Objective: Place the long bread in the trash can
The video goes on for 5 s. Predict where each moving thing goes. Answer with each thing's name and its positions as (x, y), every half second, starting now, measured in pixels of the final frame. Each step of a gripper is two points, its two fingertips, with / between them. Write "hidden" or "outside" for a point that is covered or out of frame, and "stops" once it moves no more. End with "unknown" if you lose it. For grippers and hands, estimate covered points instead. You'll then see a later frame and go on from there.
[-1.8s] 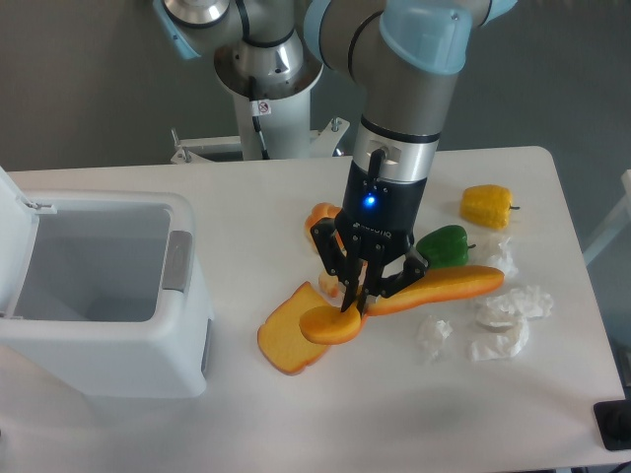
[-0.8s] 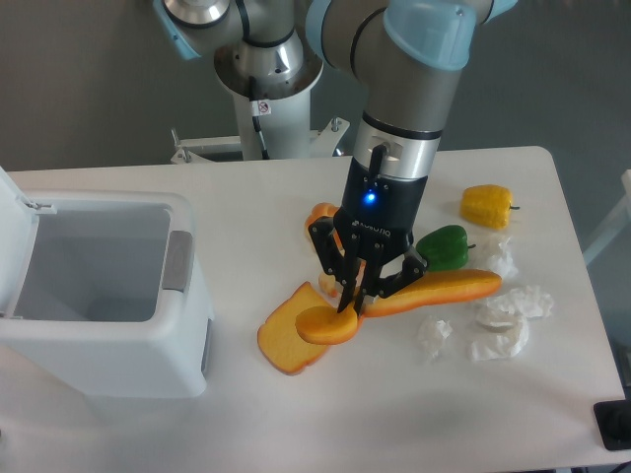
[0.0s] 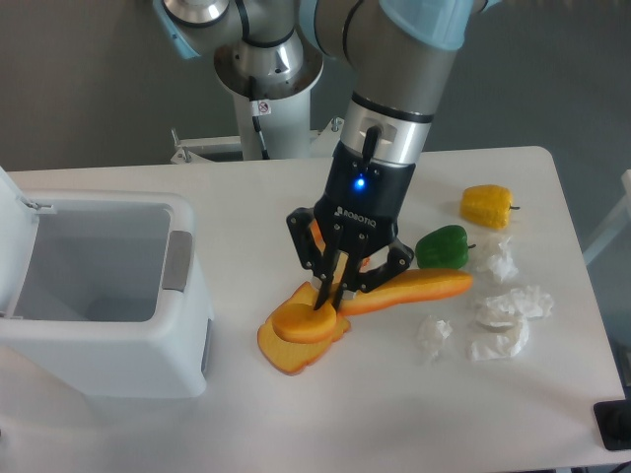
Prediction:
long orange baguette: (370, 301) (298, 289) (232, 277) (191, 262) (142, 248) (98, 237) (65, 232) (55, 232) (43, 229) (41, 265) (68, 368)
gripper: (331, 314)/(323, 311) (259, 300)/(251, 297) (193, 288)/(184, 284) (161, 270)/(151, 266) (113, 258)/(101, 252) (65, 241)/(45, 228) (18, 232)/outside (4, 232)/outside outside outside (1, 239)/outside

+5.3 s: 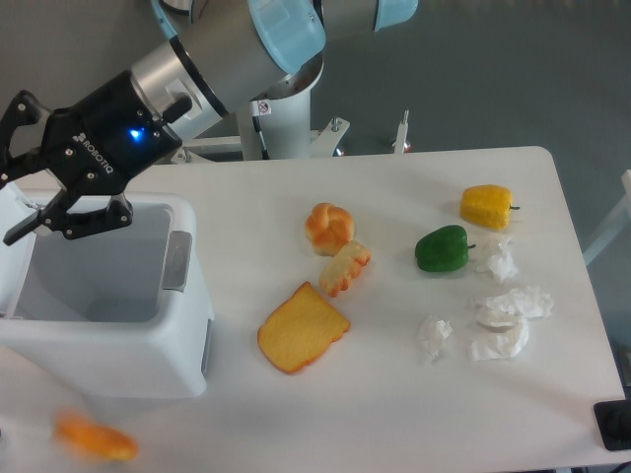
long orange baguette: (95, 438) hidden hidden hidden (290, 427) (327, 365) stops
small ridged pastry: (344, 269) (344, 269) (344, 269) (344, 269) (347, 263) (351, 253) stops
gripper: (1, 239)/outside (74, 285)/(5, 221) (121, 293)/(49, 228) (254, 292)/(183, 233) (320, 310)/(243, 267) (378, 307)/(305, 282) (409, 301)/(345, 277) (389, 308)/(334, 282) (358, 307)/(305, 282) (341, 283)/(284, 274) (325, 289)/(270, 283)

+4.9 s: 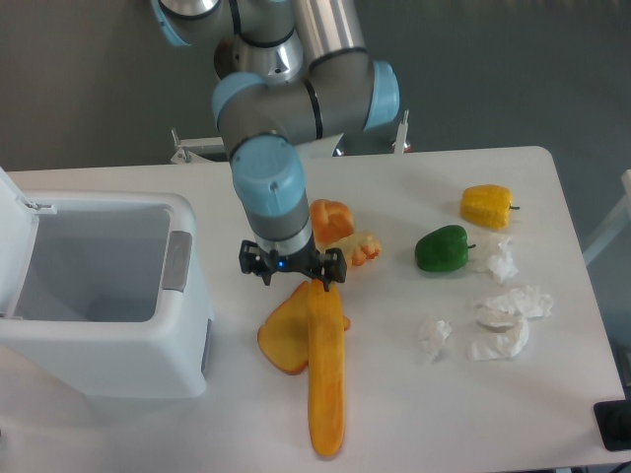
long orange baguette: (326, 366) (326, 366) (326, 366) (326, 366) (326, 366) (326, 366) (327, 365) (330, 361) (333, 357) (339, 347) (345, 320)
gripper: (324, 282)/(270, 277) (337, 311)/(283, 306) (356, 314)/(304, 311) (349, 305)/(298, 300) (346, 301)/(296, 294) (339, 298)/(297, 292) (332, 298)/(310, 294) (322, 286)/(321, 286) (330, 275)/(329, 275) (341, 258)/(341, 258) (369, 222)/(368, 222)

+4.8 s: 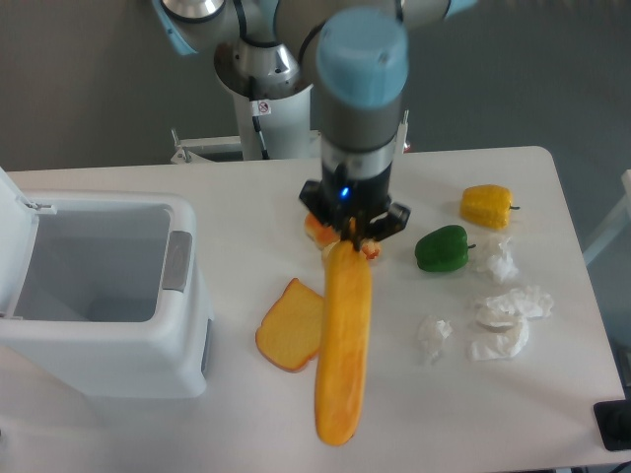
long orange baguette: (344, 337) (347, 300) (345, 300) (345, 298) (345, 282) (318, 236) (239, 195) (153, 175) (117, 173) (111, 186) (105, 199)
gripper: (348, 248)/(348, 248) (362, 209)/(362, 209) (359, 210)/(359, 210) (358, 210)/(357, 210) (356, 201)/(356, 201) (343, 143)/(342, 143) (258, 107)/(257, 107) (202, 88)/(202, 88) (166, 96)/(165, 95) (166, 98)/(166, 97) (157, 114)/(156, 113)

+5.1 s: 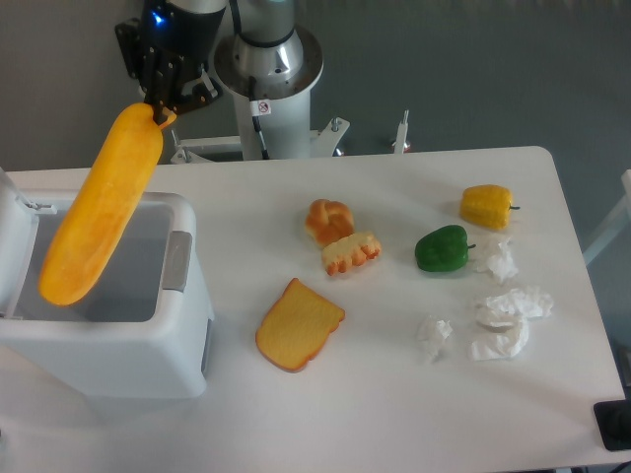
long orange baguette: (104, 202) (113, 200) (121, 199) (122, 201) (116, 203) (104, 204) (100, 208) (105, 212) (106, 213) (106, 219) (107, 223)
gripper: (152, 121)/(152, 121) (160, 117)/(159, 116) (163, 112)/(162, 111) (164, 117)/(162, 116) (152, 115)/(151, 114) (140, 112)/(138, 110) (134, 121)/(132, 120) (137, 119)/(136, 117) (136, 122)/(135, 121) (135, 125)/(133, 124) (137, 128)/(135, 127)

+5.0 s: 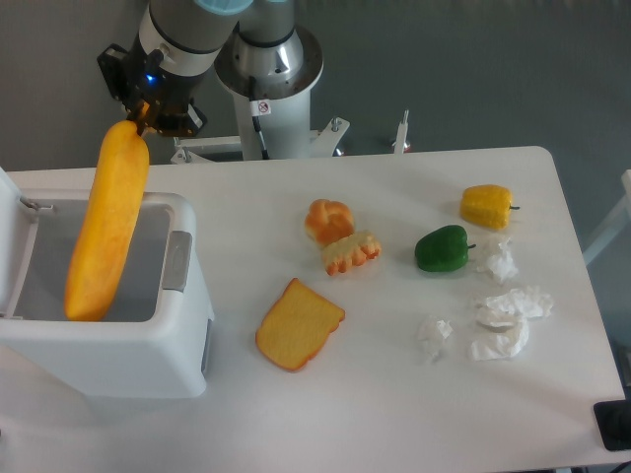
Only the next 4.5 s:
long orange baguette: (107, 223) (107, 225) (107, 227) (107, 229) (112, 227) (117, 223) (123, 286) (126, 340) stops
gripper: (137, 128)/(135, 127) (135, 130)/(133, 128) (138, 133)/(133, 129) (138, 134)/(133, 130) (152, 144)/(123, 123) (172, 151)/(125, 116) (182, 147)/(122, 104) (190, 169)/(129, 125) (216, 199)/(158, 159) (258, 191)/(205, 153)

